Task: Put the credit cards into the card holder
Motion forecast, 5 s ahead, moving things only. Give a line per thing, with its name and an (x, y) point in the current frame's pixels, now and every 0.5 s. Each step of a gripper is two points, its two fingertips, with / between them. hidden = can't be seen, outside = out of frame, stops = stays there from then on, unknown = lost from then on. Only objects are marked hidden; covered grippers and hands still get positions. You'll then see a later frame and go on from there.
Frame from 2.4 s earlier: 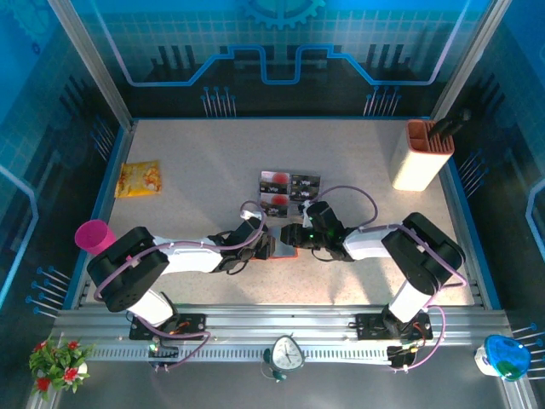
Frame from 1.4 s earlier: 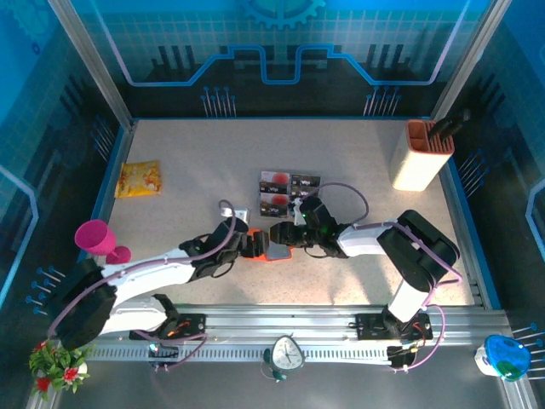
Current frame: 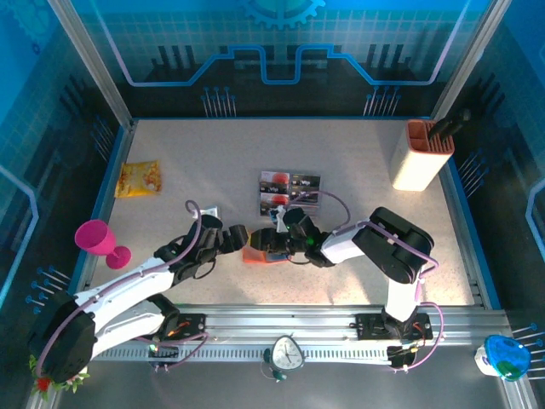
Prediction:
black VIP card: (304, 209) (304, 209) (304, 209) (304, 209) hidden hidden hidden hidden (299, 220) (288, 223) (278, 237)
red and black VIP card: (274, 182) (274, 182) (274, 182) (274, 182) (274, 182) (274, 182) (274, 182) (279, 180) (286, 176) stops
robot's left gripper: (221, 236)/(243, 231) (227, 242)/(247, 237) (230, 244)/(250, 239) stops
robot's right gripper: (250, 242)/(258, 244) (254, 244)/(260, 246) (259, 240)/(265, 242) (275, 204)/(286, 203) (293, 212)/(303, 205) (296, 219)/(304, 210) (298, 219)/(303, 213) (300, 218)/(302, 215) (299, 215)/(300, 214) (290, 206)/(291, 205) (280, 233)/(281, 233)

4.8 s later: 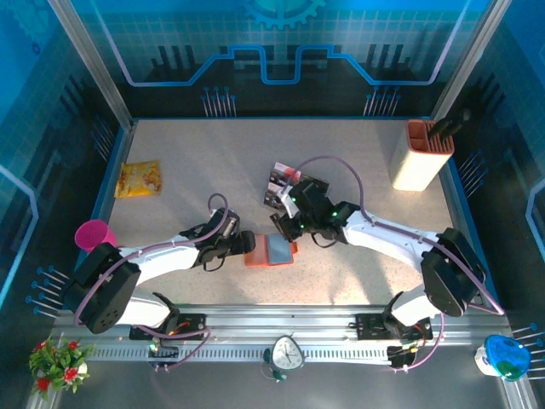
black VIP card: (280, 226) (272, 242) (268, 245) (267, 244) (269, 242) (272, 240) (272, 241) (271, 243) (271, 245) stops
robot's right gripper: (282, 223)/(282, 223) (273, 239)/(273, 239) (271, 241)/(271, 241) (269, 240)/(270, 240) (278, 237)/(279, 237) (277, 235)/(277, 235) (277, 237)/(278, 237) (276, 240)/(276, 240) (276, 243)/(276, 243) stops

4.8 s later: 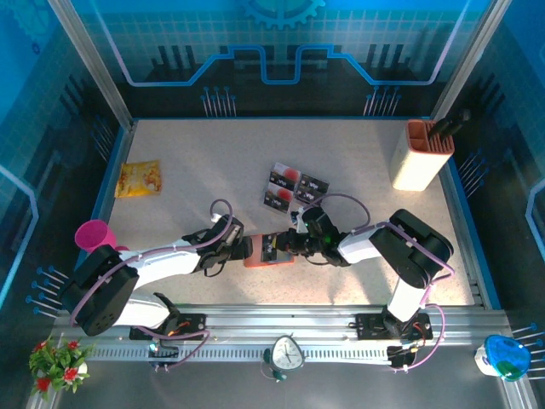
orange card holder: (268, 249) (268, 250) (268, 250) (268, 251) (267, 252) (265, 252) (265, 252) (265, 252) (261, 253) stops
black VIP card: (270, 248) (270, 249) (269, 249) (269, 250) (266, 251) (260, 252) (258, 252) (257, 252) (252, 253) stops
robot's right gripper: (274, 244)/(275, 244) (275, 246)/(275, 246) (269, 246)/(270, 247) (275, 247)/(281, 248) (272, 248)/(273, 248) (260, 251)/(261, 251) (263, 244)/(264, 244) (264, 248)/(264, 248) (255, 250)/(256, 250) (264, 246)/(270, 245) (279, 247)/(292, 244)

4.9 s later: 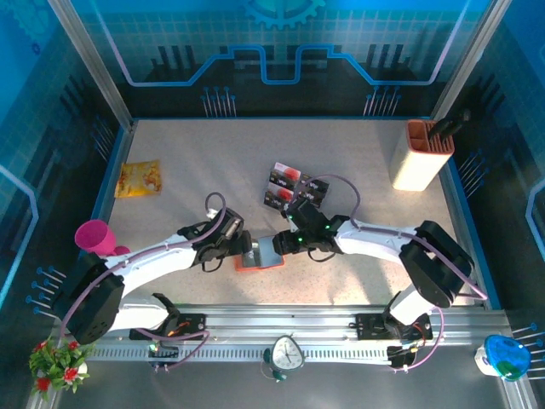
orange card holder: (259, 254) (259, 254) (262, 255) (267, 255) (270, 255) (270, 255) (271, 256) stops
black VIP card: (250, 253) (251, 253) (255, 255) (257, 255) (259, 255) (261, 255) stops
robot's left gripper: (222, 245)/(245, 242) (233, 244)/(257, 242) (239, 248)/(263, 249) (240, 248)/(262, 249) (236, 250)/(259, 251) (246, 240)/(269, 241) (247, 248)/(270, 249) (246, 250)/(269, 252) (240, 253)/(263, 255) (240, 248)/(265, 250) (229, 250)/(254, 247)
robot's right gripper: (278, 245)/(290, 242) (288, 247)/(288, 246) (292, 249)/(293, 249) (297, 249)/(297, 249) (301, 249)/(301, 249) (301, 250)/(301, 250) (301, 250)/(302, 250) (301, 250)/(302, 250) (305, 251)/(305, 251) (306, 251)/(307, 250) (304, 251)/(311, 251)

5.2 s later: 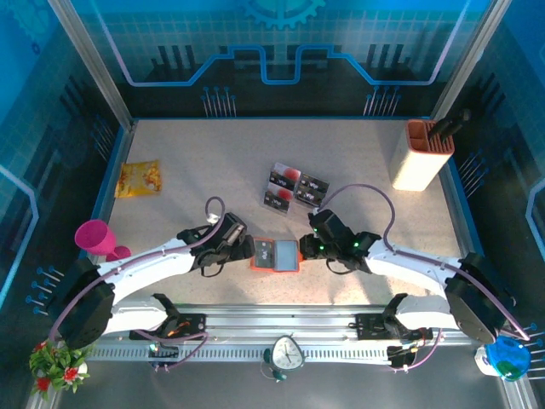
robot's left gripper: (222, 251)/(247, 247) (226, 249)/(251, 245) (226, 255)/(249, 252) (225, 255)/(248, 252) (225, 255)/(247, 252) (223, 252)/(247, 249) (246, 232)/(270, 230) (251, 248)/(275, 249) (252, 250)/(275, 251) stops
robot's right gripper: (302, 245)/(304, 245) (284, 248)/(284, 248) (276, 249)/(276, 249) (274, 251)/(274, 251) (270, 252)/(271, 252) (271, 247)/(272, 247) (288, 240)/(288, 240) (289, 245)/(290, 245) (284, 245)/(285, 245) (284, 245)/(287, 244) (283, 245)/(292, 245)

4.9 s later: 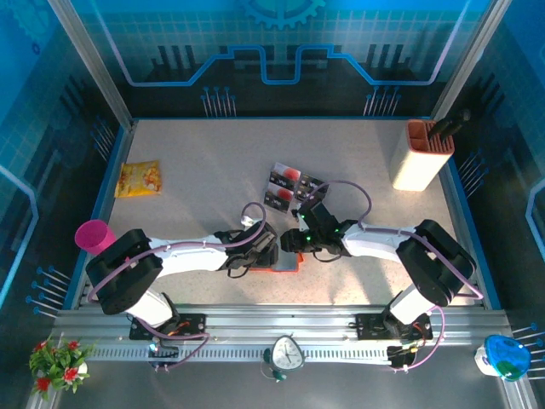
black VIP card: (312, 190) (312, 190) (312, 190) (312, 190) (312, 190) (312, 190) hidden hidden hidden (301, 208) (302, 204)
robot's left gripper: (252, 252)/(271, 253) (252, 252)/(272, 253) (241, 246)/(264, 246) (222, 241)/(245, 237) (221, 246)/(244, 243) (231, 249)/(255, 247) (233, 250)/(257, 247) (232, 249)/(257, 247) (232, 250)/(256, 247) (232, 250)/(256, 247) (235, 245)/(260, 243)
robot's right gripper: (283, 244)/(291, 244) (281, 246)/(288, 246) (272, 241)/(281, 240) (253, 253)/(262, 253) (254, 247)/(264, 246) (274, 234)/(283, 234) (291, 200)/(300, 195) (299, 210)/(305, 204) (303, 209)/(306, 206) (305, 204)/(305, 204) (302, 195)/(303, 194)

